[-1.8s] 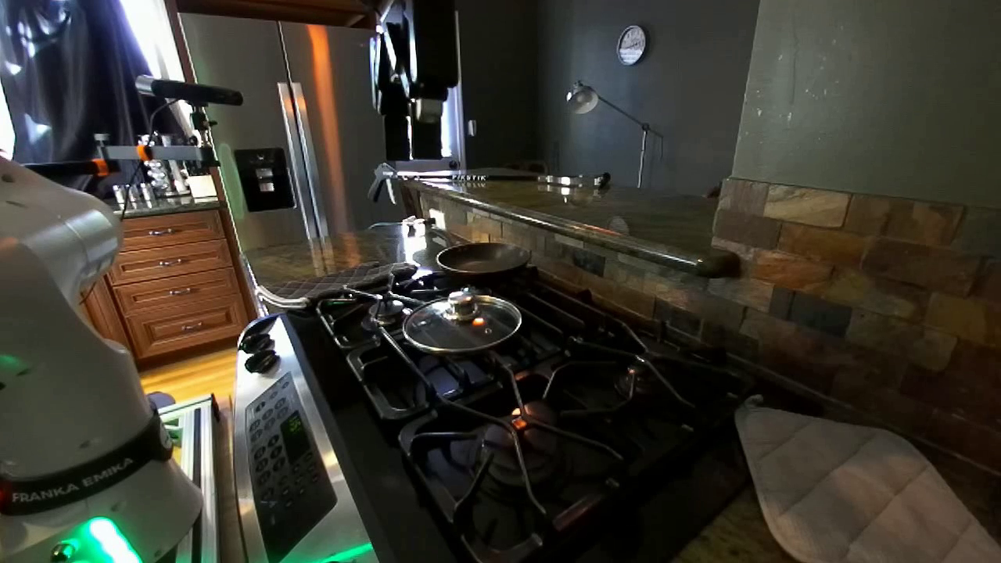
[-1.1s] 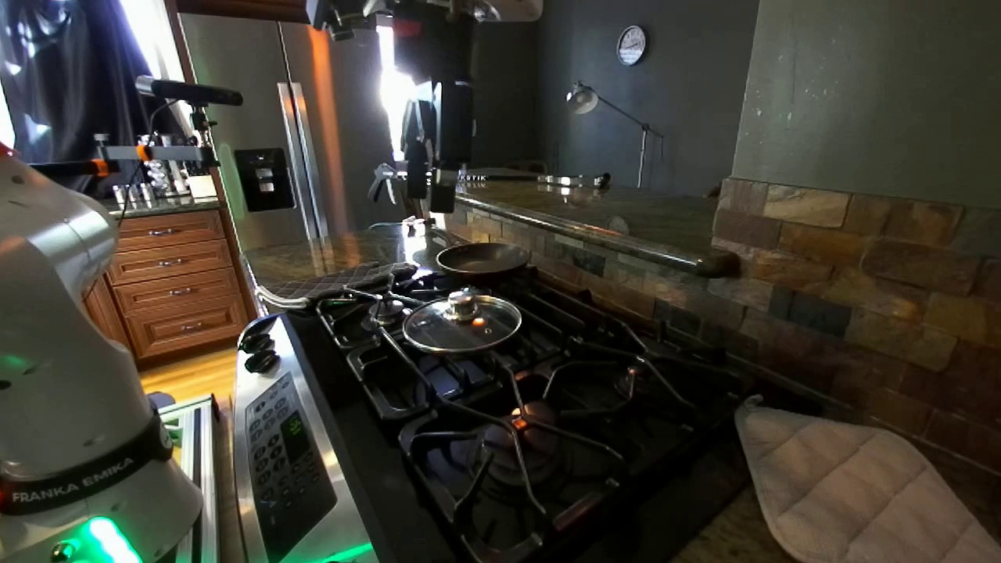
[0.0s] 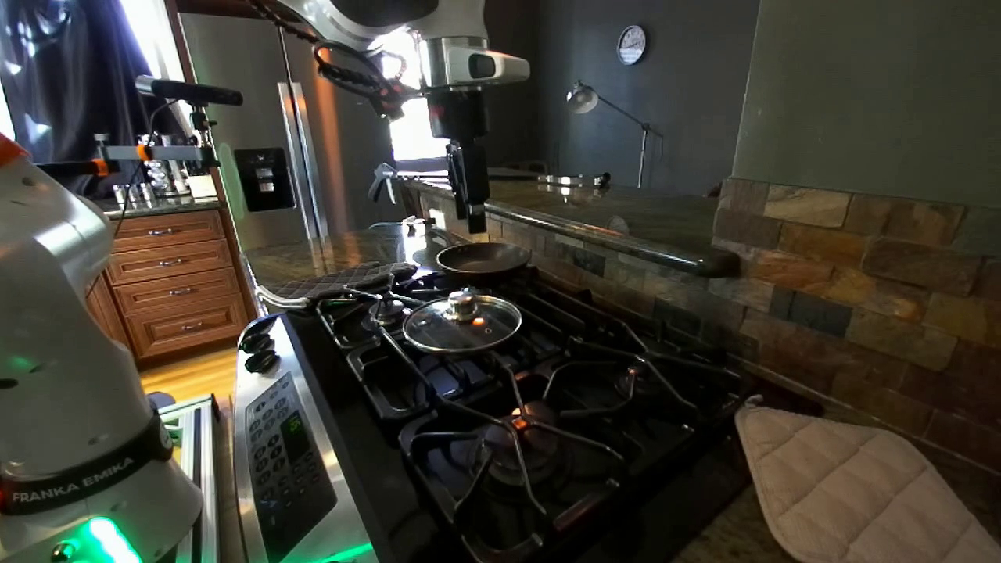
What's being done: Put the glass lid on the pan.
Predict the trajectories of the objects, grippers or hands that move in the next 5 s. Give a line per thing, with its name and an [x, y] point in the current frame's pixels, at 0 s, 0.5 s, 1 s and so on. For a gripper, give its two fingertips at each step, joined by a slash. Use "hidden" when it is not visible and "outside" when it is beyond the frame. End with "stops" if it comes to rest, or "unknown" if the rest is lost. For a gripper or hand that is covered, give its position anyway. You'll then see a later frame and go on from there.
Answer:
gripper: [479, 233]/[466, 220] [481, 227]/[468, 214] [466, 248]/[457, 234] [473, 271]/[462, 253] [466, 291]/[457, 271] [462, 306]/[453, 285] [464, 312]/[456, 291] [469, 312]/[460, 291] [468, 315]/[460, 293] [468, 316]/[462, 302] [470, 313]/[465, 302]

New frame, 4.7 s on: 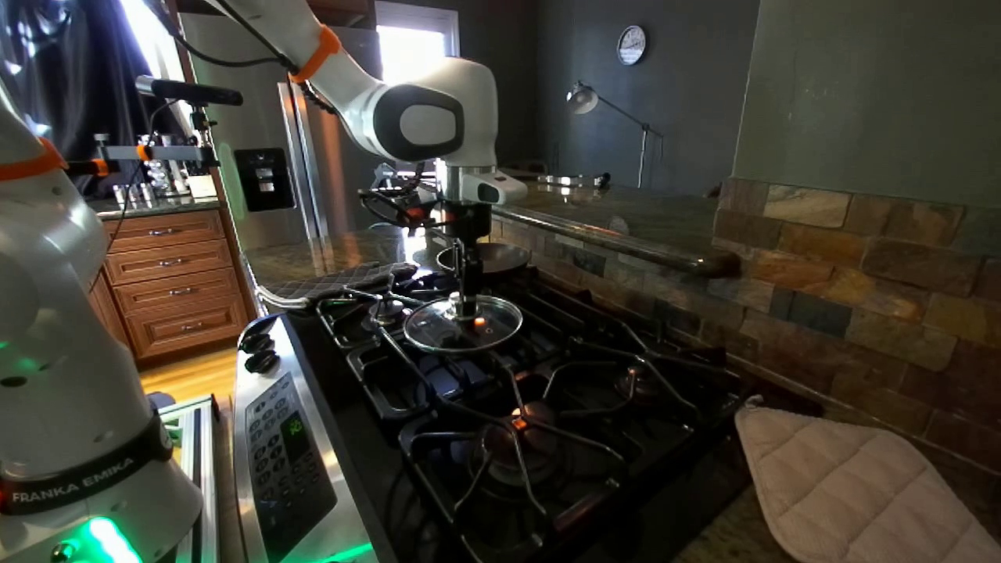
glass lid with metal knob: [463, 322] [463, 322] [468, 317] [475, 306] [482, 295] [487, 284] [488, 268] [486, 255] [484, 248] stops
gripper: [470, 313]/[465, 302] [470, 313]/[466, 301] [474, 309]/[469, 297] [482, 296]/[476, 286] [490, 284]/[482, 275] [494, 275]/[485, 266] [498, 256]/[488, 249] [494, 244]/[482, 238] [494, 235]/[480, 230] stops

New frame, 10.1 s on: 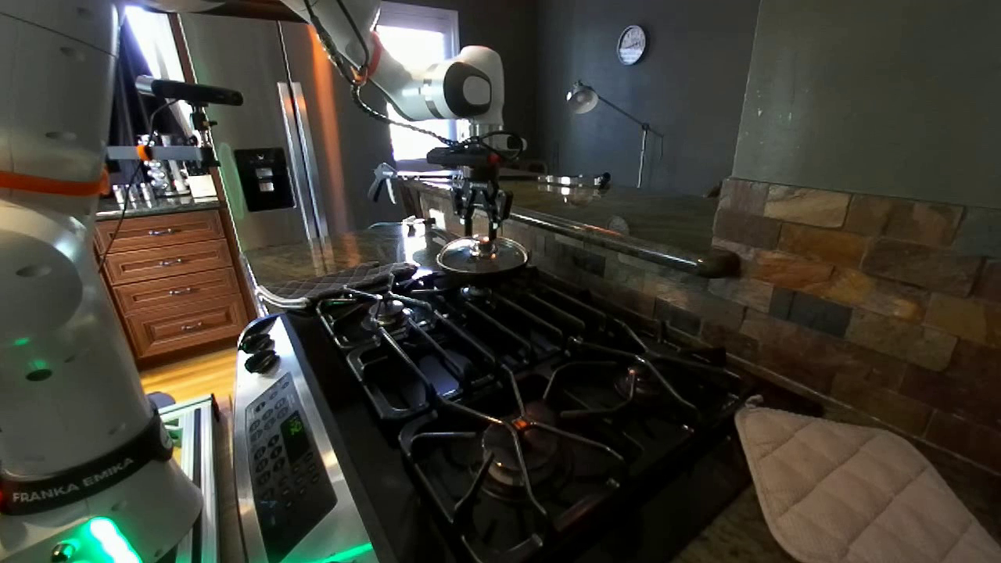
gripper: [493, 239]/[471, 236] [496, 242]/[467, 238] [491, 246]/[473, 243] [493, 245]/[475, 243] [497, 240]/[479, 239] [496, 238]/[478, 238] [499, 233]/[480, 233] [499, 227]/[480, 227] [505, 222]/[472, 222] [506, 225]/[470, 223] [507, 220]/[475, 214]

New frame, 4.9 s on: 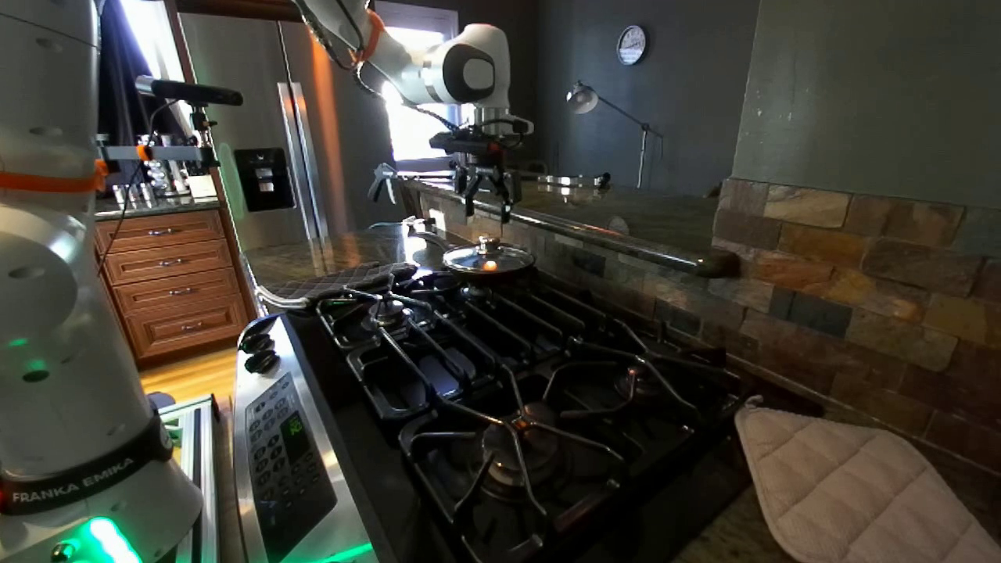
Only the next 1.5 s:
gripper: [506, 222]/[473, 216] [510, 201]/[479, 195] [505, 177]/[476, 173] [504, 170]/[475, 167]

